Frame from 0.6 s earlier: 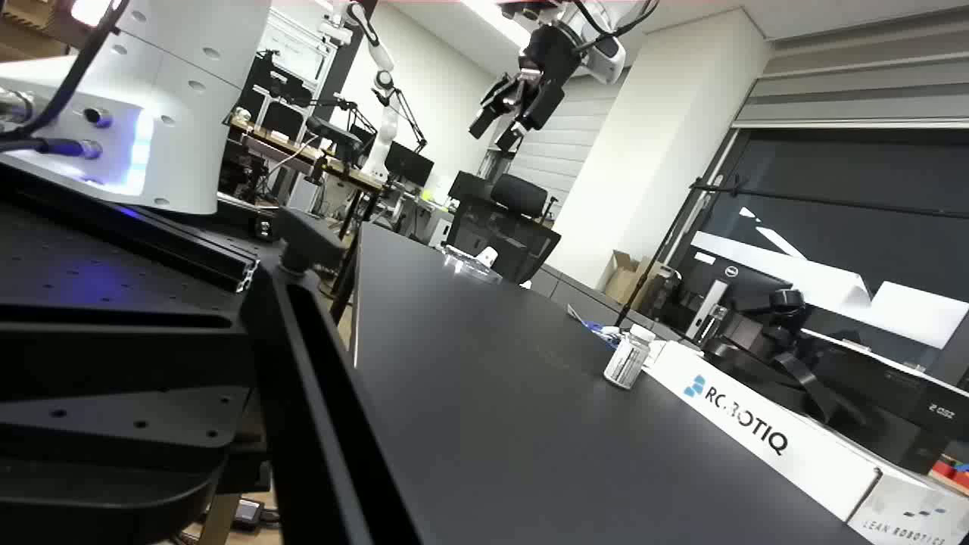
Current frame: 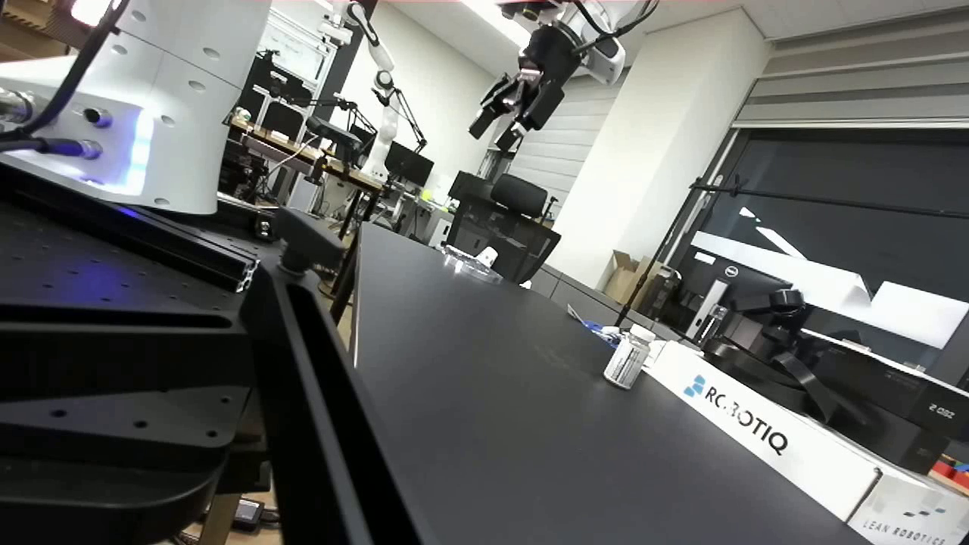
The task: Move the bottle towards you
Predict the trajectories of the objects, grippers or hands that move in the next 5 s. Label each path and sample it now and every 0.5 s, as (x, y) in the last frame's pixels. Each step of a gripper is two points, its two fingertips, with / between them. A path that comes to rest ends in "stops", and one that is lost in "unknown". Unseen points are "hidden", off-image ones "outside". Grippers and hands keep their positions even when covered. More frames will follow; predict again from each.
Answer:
black two-finger gripper: (474, 133)/(503, 147) (521, 183)/(554, 196) (569, 233)/(606, 246) (591, 263)/(631, 279) (608, 291)/(651, 310) (622, 314)/(667, 335) (619, 319)/(665, 338) (618, 322)/(663, 341) (619, 325)/(663, 343) (621, 332)/(659, 350) (621, 330)/(651, 350)

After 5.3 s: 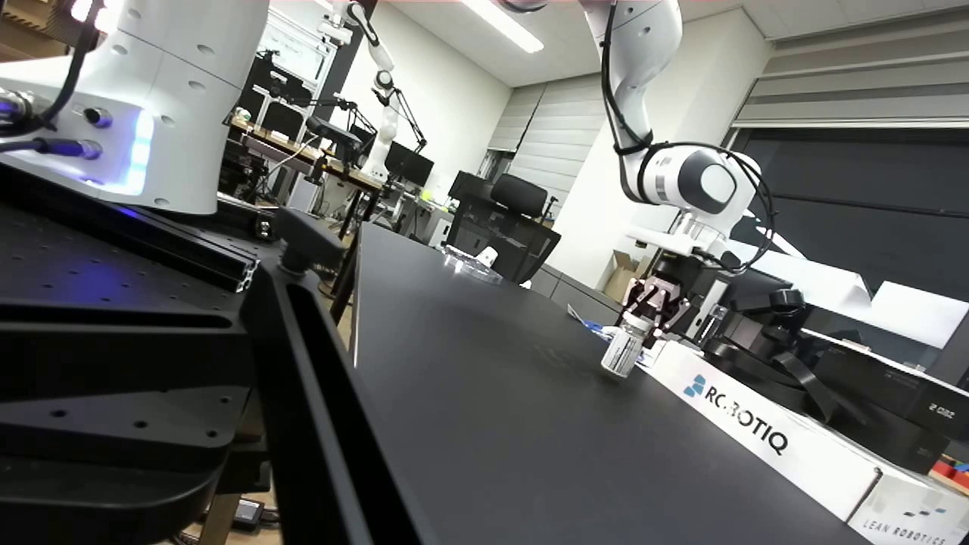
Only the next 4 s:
small white-capped bottle: (625, 347) (625, 308) (575, 291) (521, 275) (477, 265) (463, 270) (457, 274) (453, 280) (450, 283)
black two-finger gripper: (619, 324)/(648, 344) (622, 284)/(649, 301) (572, 267)/(600, 283) (519, 251)/(546, 266) (475, 240)/(502, 256) (460, 245)/(487, 262) (454, 250)/(483, 268) (450, 255)/(479, 275) (447, 257)/(475, 280)

